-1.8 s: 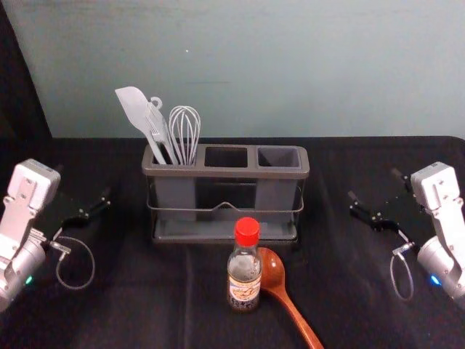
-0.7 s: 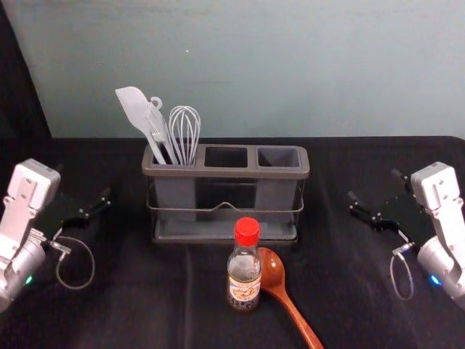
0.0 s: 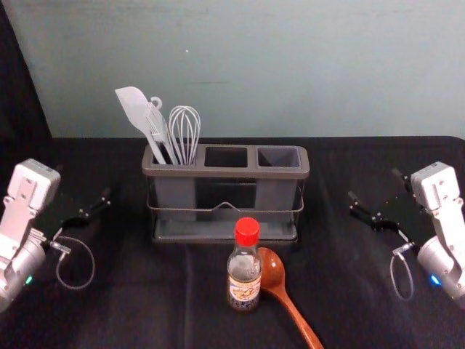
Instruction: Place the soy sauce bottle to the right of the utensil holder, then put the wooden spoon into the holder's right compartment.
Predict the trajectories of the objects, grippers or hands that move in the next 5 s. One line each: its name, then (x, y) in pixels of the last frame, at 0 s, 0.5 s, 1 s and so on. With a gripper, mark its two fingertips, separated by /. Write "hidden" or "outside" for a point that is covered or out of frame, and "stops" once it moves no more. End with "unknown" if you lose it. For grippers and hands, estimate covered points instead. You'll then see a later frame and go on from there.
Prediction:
robot's right gripper: (353, 195)/(394, 173) (354, 191)/(397, 167) (357, 193)/(402, 170) (361, 214)/(403, 190) (357, 253)/(393, 218) (327, 277)/(355, 233) (282, 273)/(307, 231) (251, 270)/(275, 227) (236, 258)/(261, 216) (225, 252)/(250, 211) (226, 250)/(249, 212)

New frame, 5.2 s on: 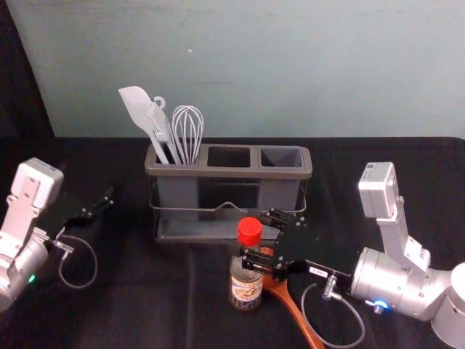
soy sauce bottle with red cap: (248, 267) (249, 264) (240, 266) (282, 278) (339, 270) (369, 259) (376, 251) (389, 247) (387, 223) (378, 207) (365, 200)
robot's right gripper: (228, 246)/(247, 215) (234, 239)/(243, 223) (225, 242)/(234, 225) (270, 251)/(280, 234) (332, 242)/(344, 226) (364, 230)/(376, 216) (371, 221)/(384, 207) (384, 219)/(398, 206) (389, 197)/(403, 185) (373, 166)/(387, 155) (350, 155)/(364, 145)

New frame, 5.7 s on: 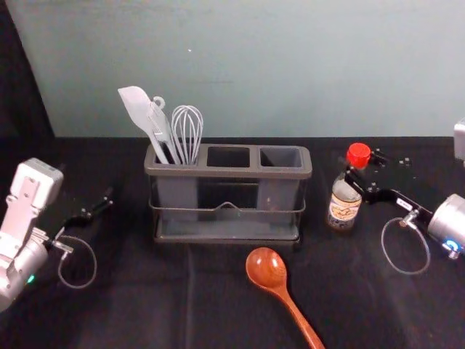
robot's right gripper: (340, 160)/(353, 150) (335, 165)/(348, 155) (333, 168)/(345, 158) (332, 169)/(345, 159) (325, 175)/(352, 153) (325, 176)/(357, 150) (344, 167)/(381, 138) (353, 169)/(390, 135) (340, 199)/(375, 160) (323, 242)/(359, 206) (288, 269)/(325, 243)

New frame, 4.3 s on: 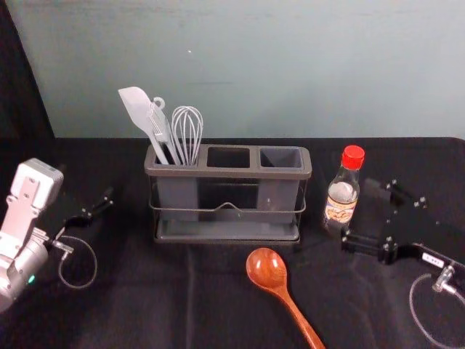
wooden spoon: (284, 296) (283, 296) (282, 296) (282, 296) (282, 296) (282, 296) (282, 296) (282, 296) (282, 296) (282, 295) (285, 286)
robot's right gripper: (330, 225)/(364, 186) (304, 263)/(341, 233) (266, 271)/(301, 245) (245, 269)/(279, 245) (248, 273)/(282, 249) (245, 276)/(279, 252) (244, 277)/(277, 251) (245, 281)/(277, 255) (244, 282)/(277, 255) (247, 279)/(275, 257) (248, 265)/(276, 242)

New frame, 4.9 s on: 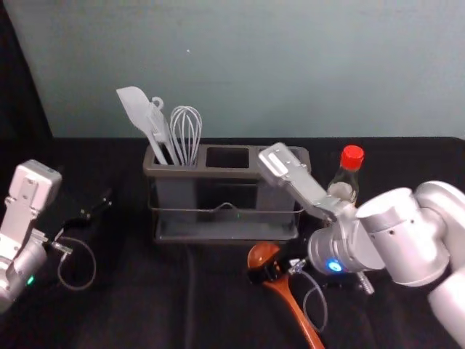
wooden spoon: (285, 292) (290, 253) (304, 184) (301, 99) (287, 57) (276, 67) (275, 83) (280, 104) (286, 124) (288, 141) (284, 153)
robot's right gripper: (247, 273)/(275, 251) (249, 232)/(280, 207) (270, 152)/(306, 122) (273, 54)/(315, 24) (253, 24)/outside (240, 35)/(276, 9) (240, 48)/(274, 23) (249, 74)/(282, 49) (262, 95)/(294, 70) (265, 112)/(297, 87) (261, 127)/(292, 102)

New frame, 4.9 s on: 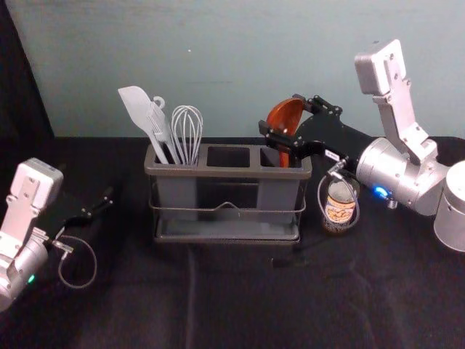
wooden spoon: (284, 152) (282, 156) (274, 157) (270, 157) stops
robot's right gripper: (261, 125)/(292, 101) (258, 132)/(288, 106) (257, 133)/(291, 105) (256, 133)/(293, 103) (286, 127)/(332, 100) (327, 181)/(377, 161) (330, 217)/(379, 202) (333, 213)/(384, 198) stops

